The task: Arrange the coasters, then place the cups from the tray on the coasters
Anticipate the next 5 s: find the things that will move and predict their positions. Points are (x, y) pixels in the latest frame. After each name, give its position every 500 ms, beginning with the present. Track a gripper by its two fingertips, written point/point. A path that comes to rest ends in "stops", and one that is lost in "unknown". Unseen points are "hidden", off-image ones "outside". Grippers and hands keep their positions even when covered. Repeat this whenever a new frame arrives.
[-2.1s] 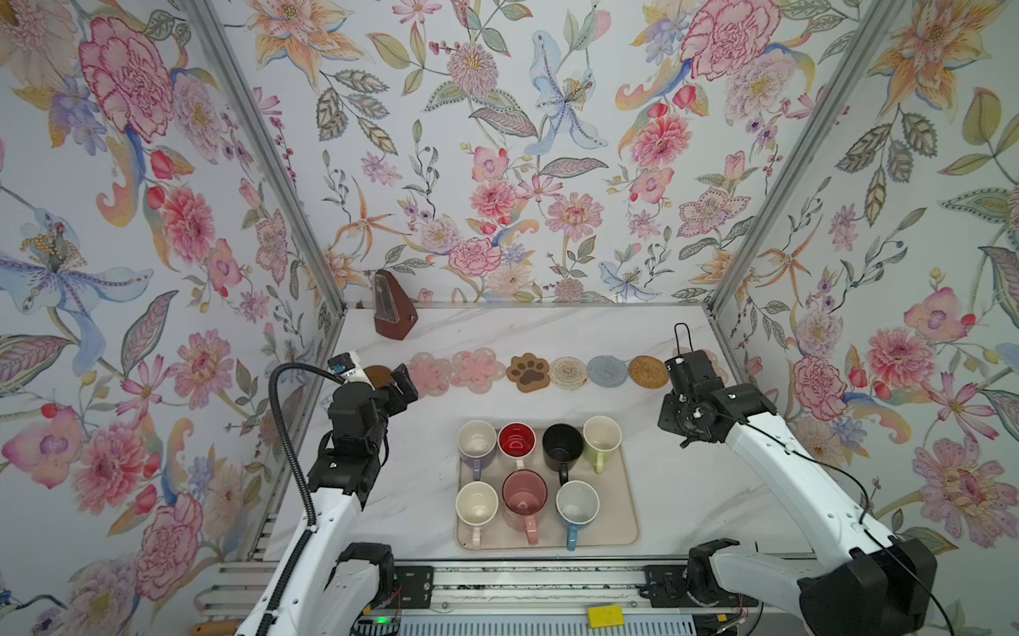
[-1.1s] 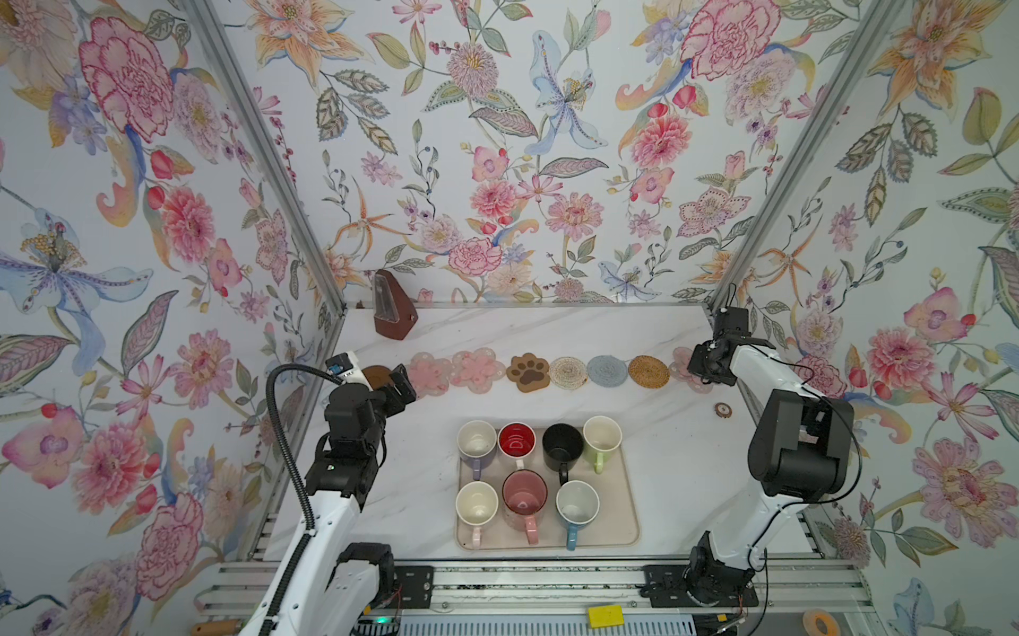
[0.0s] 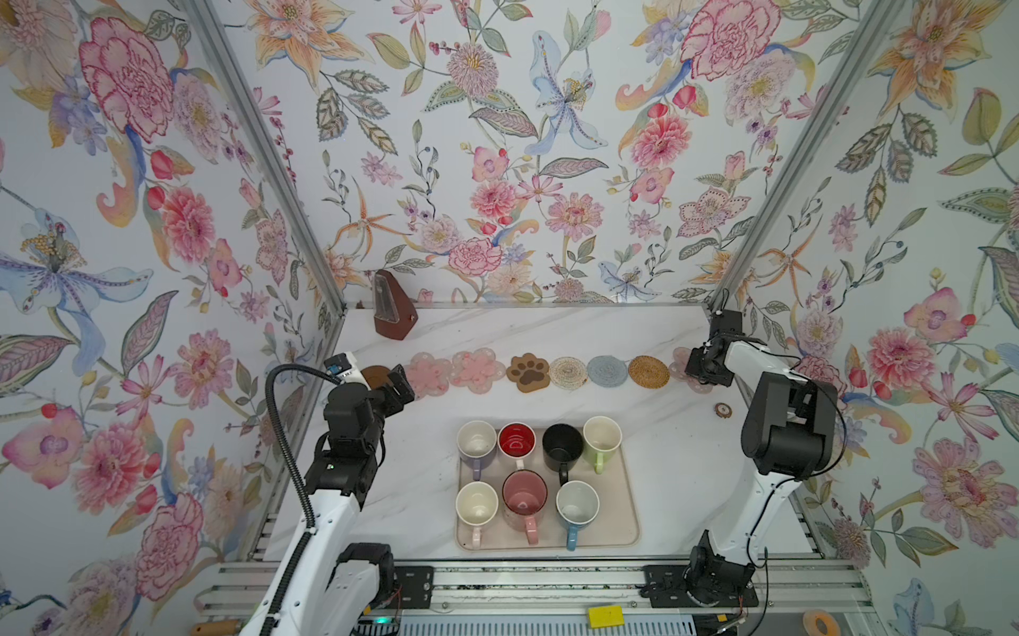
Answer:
left gripper: (398, 366)/(414, 396) (397, 366)/(413, 396) (396, 366)/(412, 396) (396, 365)/(412, 396) (397, 364)/(413, 396) (400, 365)/(414, 396) (412, 370)/(423, 400) (455, 400)/(457, 432) (477, 463)/(471, 496) (486, 499)/(476, 532) (489, 524)/(479, 554)
right gripper: (702, 364)/(697, 372) (702, 364)/(697, 372) (702, 364)/(697, 372) (701, 358)/(694, 371) (689, 345)/(678, 368) (675, 341)/(663, 369) (670, 344)/(658, 374) (654, 351)/(644, 380) stops

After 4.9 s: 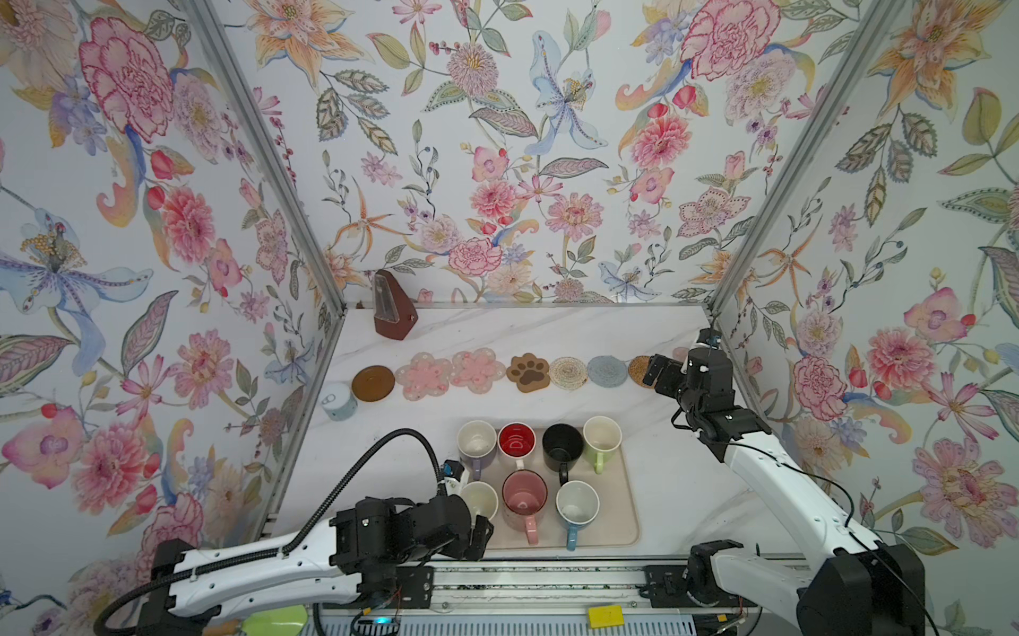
cream mug with pale pink handle: (476, 507) (476, 507) (476, 507) (476, 504) (469, 501) (430, 464) hidden hidden hidden hidden hidden
left gripper: (490, 523)/(479, 555) (484, 525)/(477, 550) (478, 528)/(475, 546) (481, 526)/(477, 539) (472, 523)/(470, 536) (444, 483)/(445, 494) (417, 432)/(422, 439) (395, 392)/(403, 397) (385, 374)/(393, 377) (380, 371)/(388, 374) (377, 373)/(384, 376)

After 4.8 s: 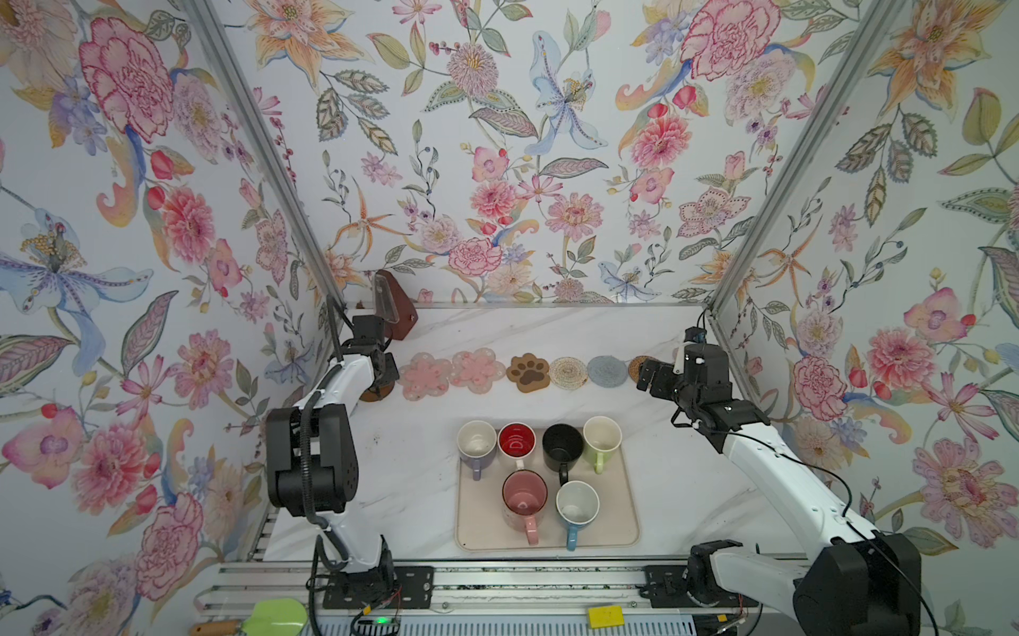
left gripper: (377, 372)/(385, 375) (375, 374)/(383, 378) (374, 375)/(382, 378) (374, 375)/(382, 378) (374, 375)/(382, 378) (374, 373)/(386, 381) (383, 363)/(395, 382) (392, 354)/(403, 384) (398, 362)/(408, 393) stops
right gripper: (642, 359)/(637, 388) (642, 361)/(637, 388) (642, 361)/(637, 388) (642, 361)/(637, 388) (642, 361)/(637, 388) (643, 361)/(637, 388) (643, 361)/(637, 389) (643, 362)/(636, 391) (635, 383)/(629, 413) (619, 408)/(615, 440) (598, 433)/(596, 465)

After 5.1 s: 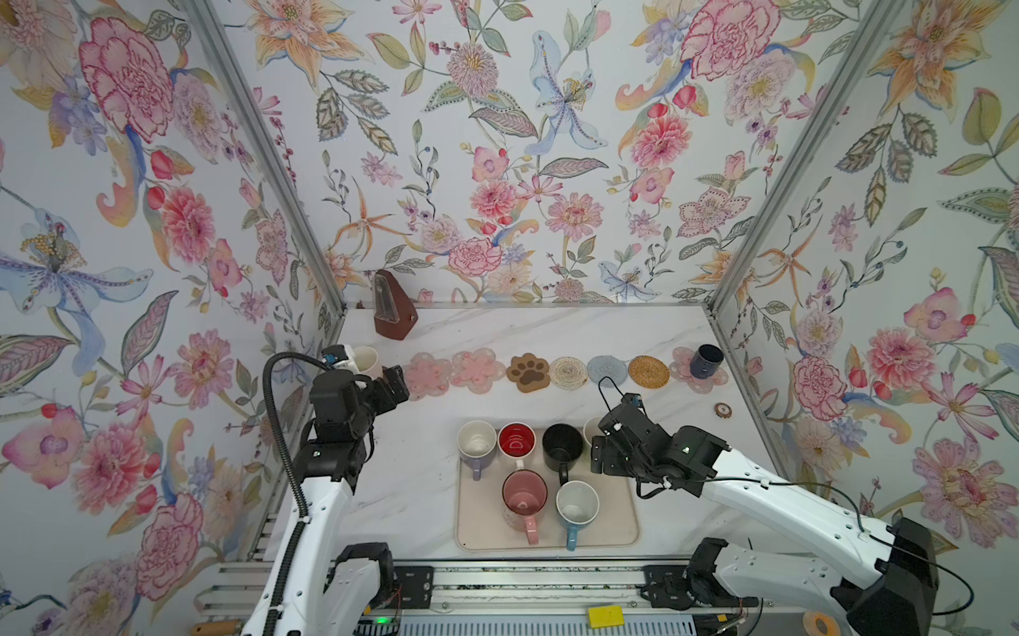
light green mug: (600, 439) (600, 439) hidden hidden hidden hidden hidden (640, 399) (660, 367) (664, 355) (661, 356)
right gripper: (594, 439)/(592, 471) (592, 450)/(594, 475) (594, 454)/(595, 474) (594, 455)/(595, 471) (594, 456)/(594, 469) (595, 456)/(595, 467) (607, 450)/(606, 462) (636, 415)/(633, 424) (656, 382)/(651, 390) (658, 366)/(652, 373) (656, 366)/(650, 372)

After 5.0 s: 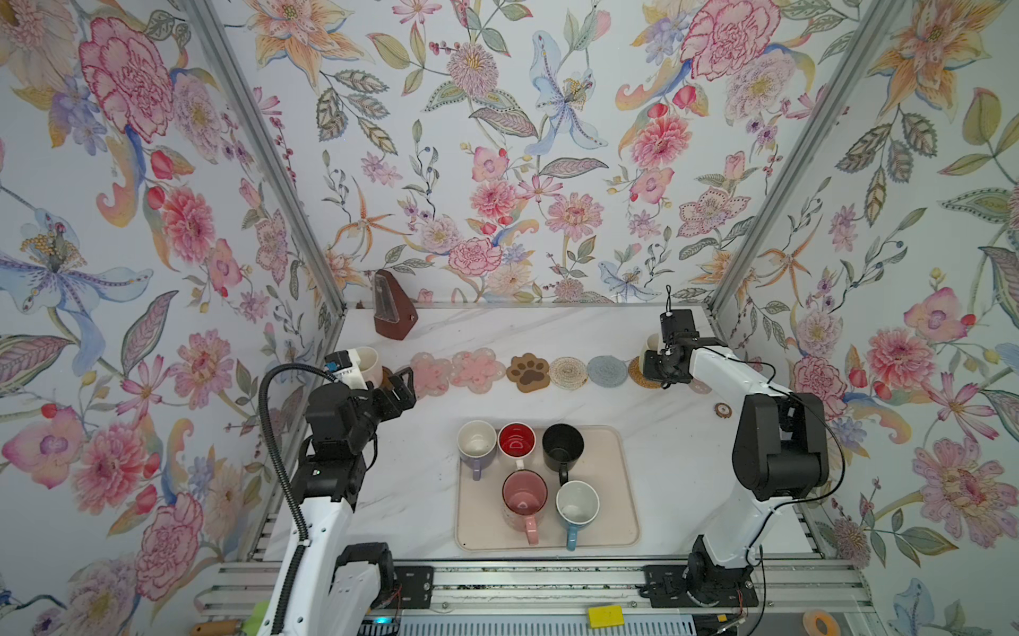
left gripper: (411, 367)/(414, 402) (411, 367)/(414, 402) (411, 367)/(414, 402) (411, 367)/(414, 402) (411, 367)/(414, 402) (411, 367)/(414, 402) (411, 367)/(414, 402) (416, 372)/(420, 407) (443, 393)/(443, 427) (475, 435)/(470, 465) (477, 445)/(473, 470)

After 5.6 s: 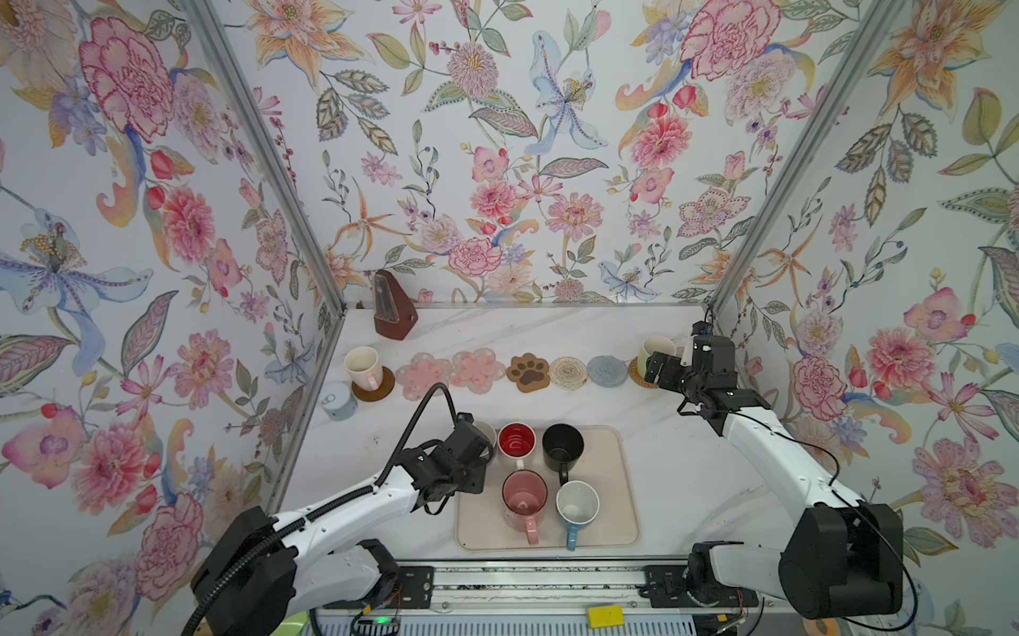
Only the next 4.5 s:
lavender mug: (476, 445) (475, 443) (474, 441) (450, 411) (428, 383) hidden hidden hidden hidden hidden
left gripper: (479, 456)/(476, 475) (478, 457)/(475, 472) (476, 458)/(474, 469) (455, 428)/(458, 437) (434, 397)/(441, 403) (422, 375)/(430, 378) stops

